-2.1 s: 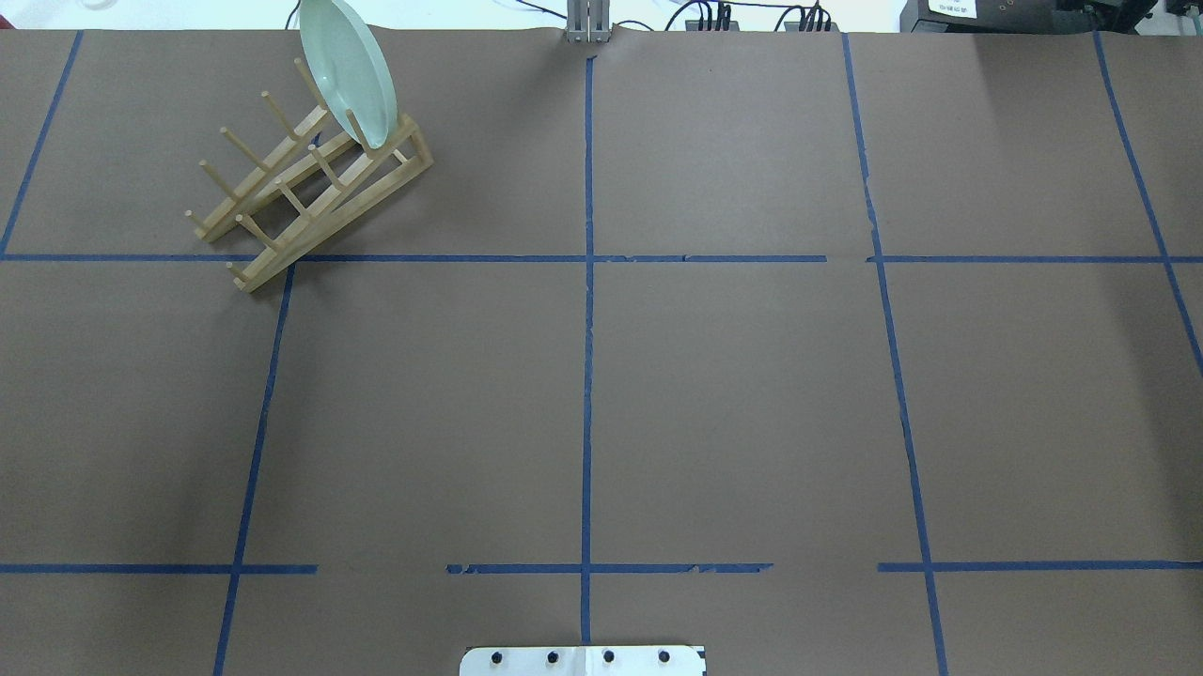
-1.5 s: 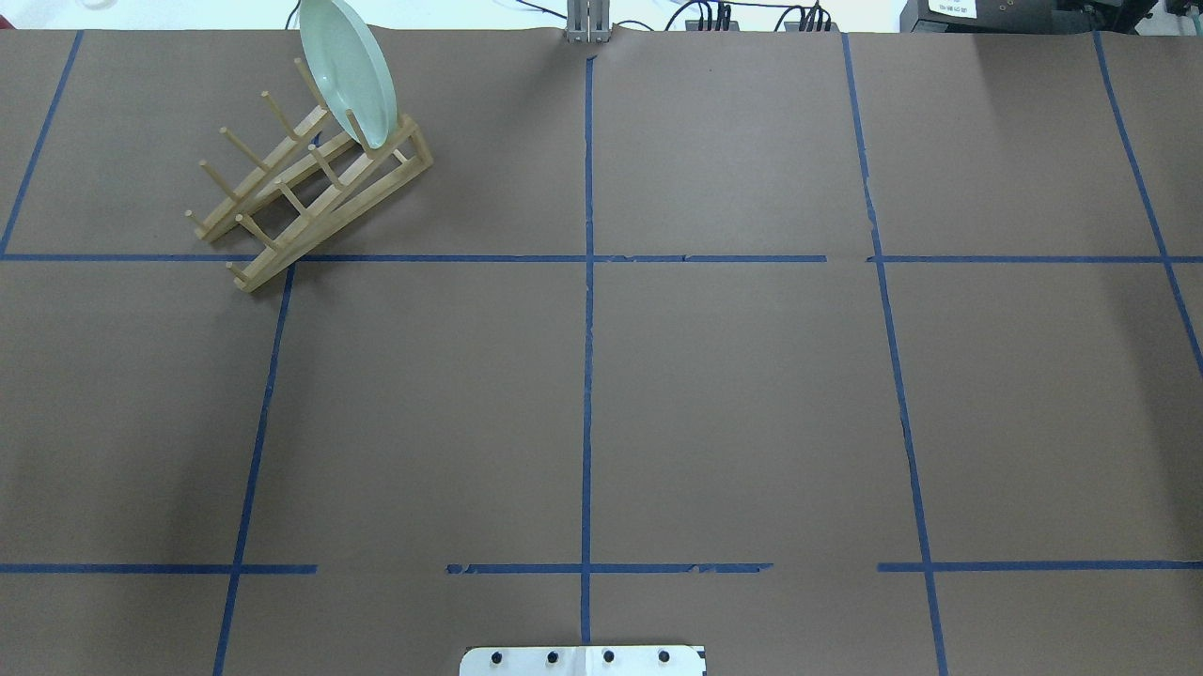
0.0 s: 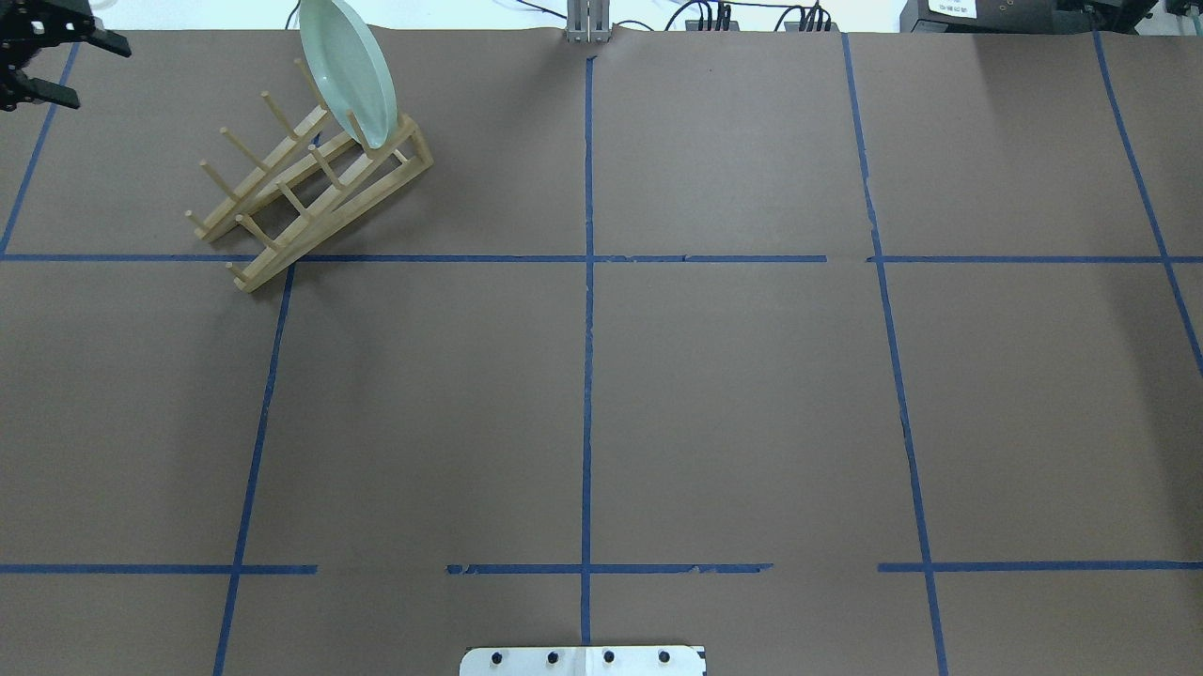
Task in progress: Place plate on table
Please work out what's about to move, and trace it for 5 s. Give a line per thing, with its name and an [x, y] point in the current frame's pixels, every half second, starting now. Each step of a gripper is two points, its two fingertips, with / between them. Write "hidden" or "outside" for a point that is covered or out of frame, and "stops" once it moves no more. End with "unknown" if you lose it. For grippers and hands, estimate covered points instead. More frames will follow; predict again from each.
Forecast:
pale green plate: [348, 69] [348, 69] [348, 69] [348, 69] [349, 69] [353, 67] [352, 55] [360, 65] [402, 174] [425, 324] [430, 375]
robot's left gripper: [120, 87]/[164, 35] [236, 39]/outside [311, 50]/outside [323, 49]/outside [333, 39]/outside [351, 11]/outside outside outside [447, 153]/[449, 150] [474, 289]/[476, 288] [482, 337]/[485, 335]

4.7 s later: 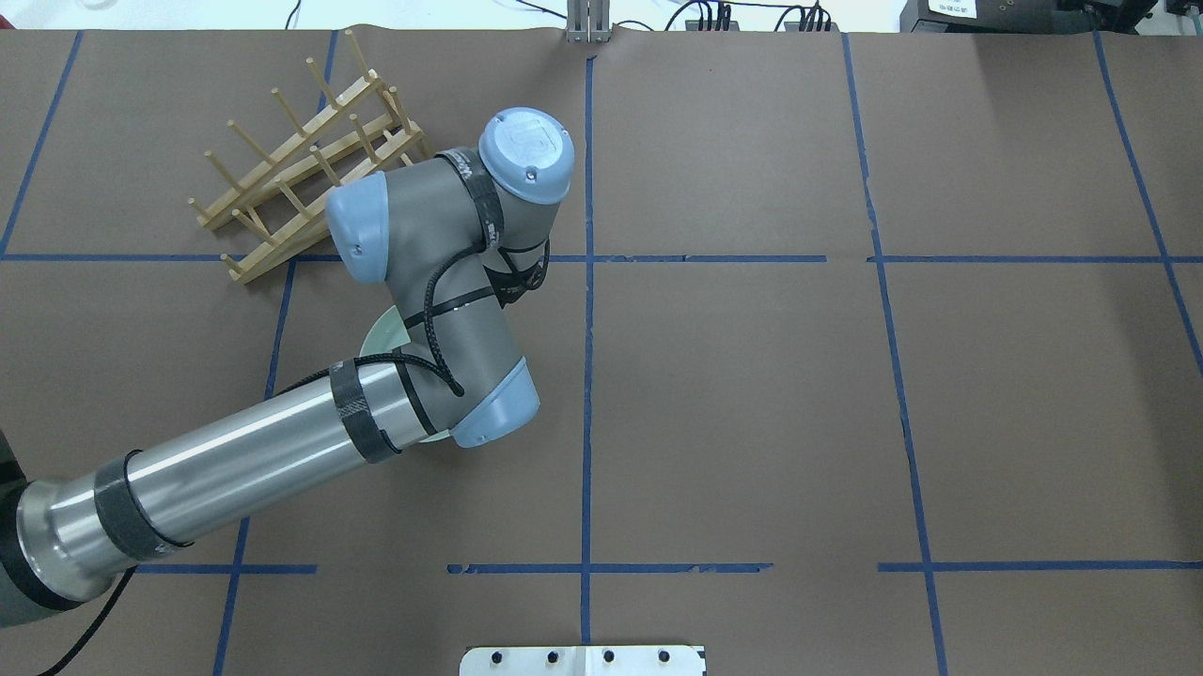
robot's left gripper: [479, 317]/[481, 316] [475, 332]/[495, 324] [366, 228]/[439, 212] [88, 125]/[178, 124] outside outside outside outside outside outside outside

